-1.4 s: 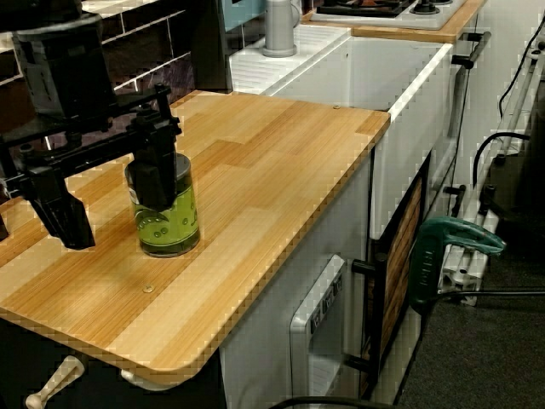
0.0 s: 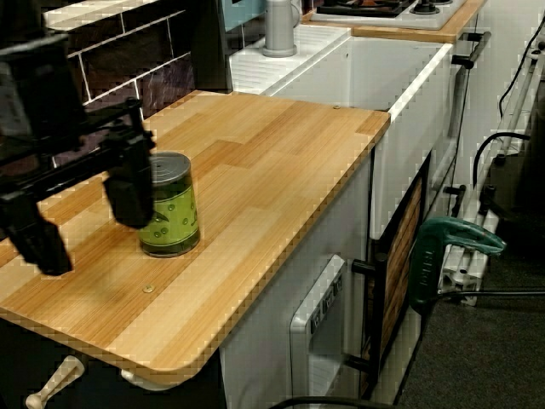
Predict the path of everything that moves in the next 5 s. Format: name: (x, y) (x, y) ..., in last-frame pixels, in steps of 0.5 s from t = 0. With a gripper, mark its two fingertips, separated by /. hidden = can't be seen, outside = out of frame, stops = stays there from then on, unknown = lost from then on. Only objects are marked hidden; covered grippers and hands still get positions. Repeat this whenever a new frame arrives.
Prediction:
green-labelled tin can: (163, 205) (163, 205) (163, 205) (175, 200) (195, 191) (214, 174) (242, 159) (272, 146) (290, 138) stops
black robot gripper: (58, 273)/(136, 225) (69, 285)/(136, 234) (79, 298)/(135, 243) (100, 290)/(149, 238) (128, 269)/(172, 222) (155, 229)/(194, 188) (188, 204)/(224, 166) (224, 186)/(255, 150) (252, 181)/(283, 147) (269, 197)/(306, 163) (281, 203)/(322, 170)

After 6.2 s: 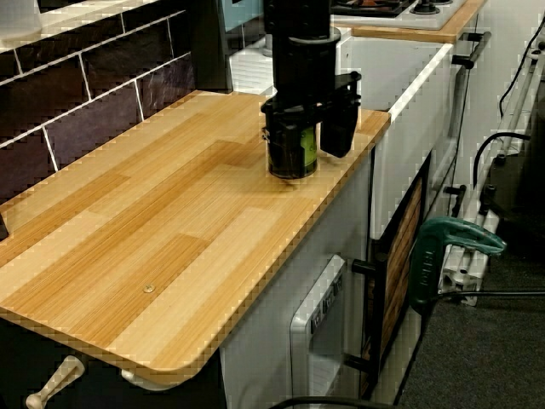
green-labelled tin can: (292, 136) (272, 129) (252, 122) (235, 116) (233, 117) stops
black robot gripper: (294, 176)/(336, 155) (270, 156)/(313, 135) (246, 136)/(290, 116) (225, 118)/(272, 99) (219, 111)/(274, 96) (213, 104)/(276, 93) (220, 94)/(283, 86) (230, 83)/(290, 77) (240, 72)/(297, 68) (226, 86)/(283, 82) (212, 99)/(270, 95)

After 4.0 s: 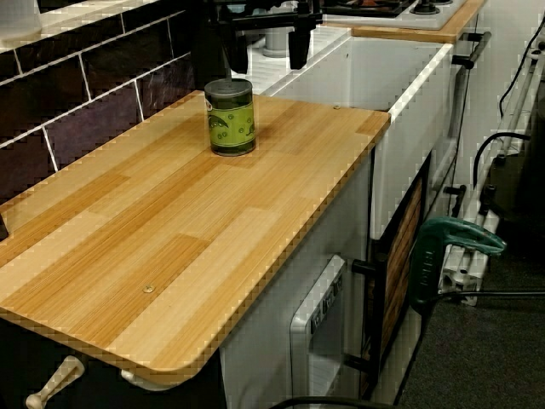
green-labelled tin can: (231, 118) (231, 118) (231, 118) (229, 122) (220, 136) (199, 159) (178, 181) (180, 185) (181, 186) (183, 183) (197, 172)
black robot gripper: (240, 72)/(297, 68) (226, 86)/(283, 82) (212, 99)/(270, 95) (206, 115)/(262, 112) (194, 129)/(251, 128) (169, 139)/(228, 135) (143, 148)/(205, 143) (132, 149)/(202, 140) (114, 166)/(187, 163) (104, 183)/(178, 187) (134, 187)/(202, 188)

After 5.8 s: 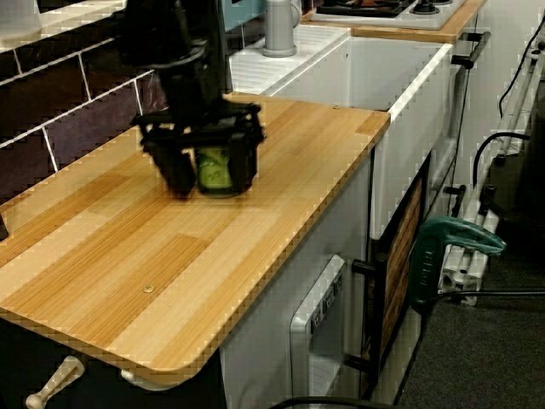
green-labelled tin can: (218, 153) (254, 128) (290, 103) (296, 101) stops
black robot gripper: (183, 194)/(241, 191) (223, 167)/(278, 162) (262, 140)/(315, 134) (254, 125)/(309, 118) (250, 110)/(306, 102) (254, 95)/(310, 86) (258, 79)/(314, 70) (286, 59)/(342, 51) (297, 60)/(351, 54) (304, 66)/(356, 64) (311, 73)/(360, 73)

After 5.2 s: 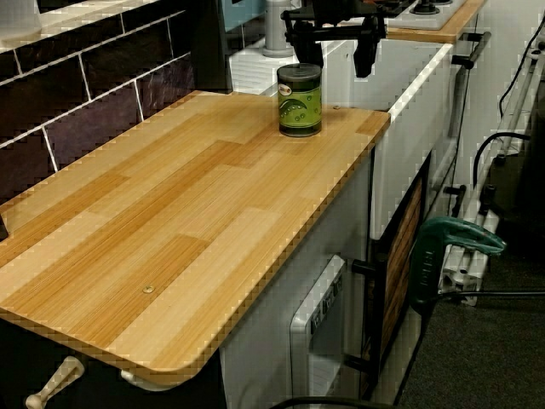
green-labelled tin can: (300, 100) (295, 103) (273, 120) (251, 136) (219, 158) (191, 177) (184, 179) (185, 178) (190, 175) (200, 168) (222, 142)
black robot gripper: (314, 75)/(362, 77) (291, 104)/(341, 103) (262, 115)/(313, 113) (233, 126)/(286, 123) (188, 144)/(245, 145) (146, 160)/(208, 164) (131, 164)/(198, 163) (134, 178)/(202, 175) (148, 197)/(215, 196) (165, 205)/(230, 205) (189, 167)/(249, 165)

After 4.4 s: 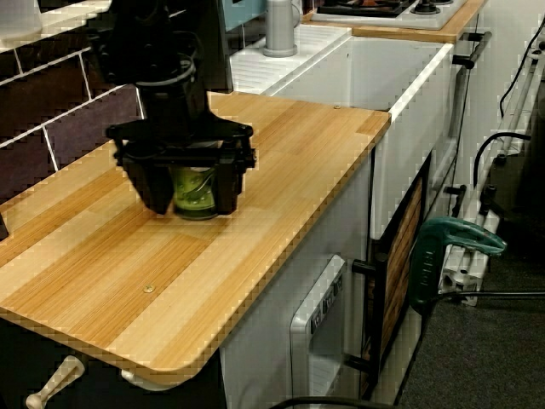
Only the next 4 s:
green-labelled tin can: (195, 173) (218, 147) (240, 133) (263, 122) (268, 118) stops
black robot gripper: (160, 212)/(226, 213) (184, 175)/(245, 173) (208, 160)/(268, 157) (233, 151)/(293, 146) (233, 147)/(293, 136) (228, 145)/(287, 126) (221, 148)/(276, 125) (211, 158)/(256, 137) (201, 168)/(236, 148)

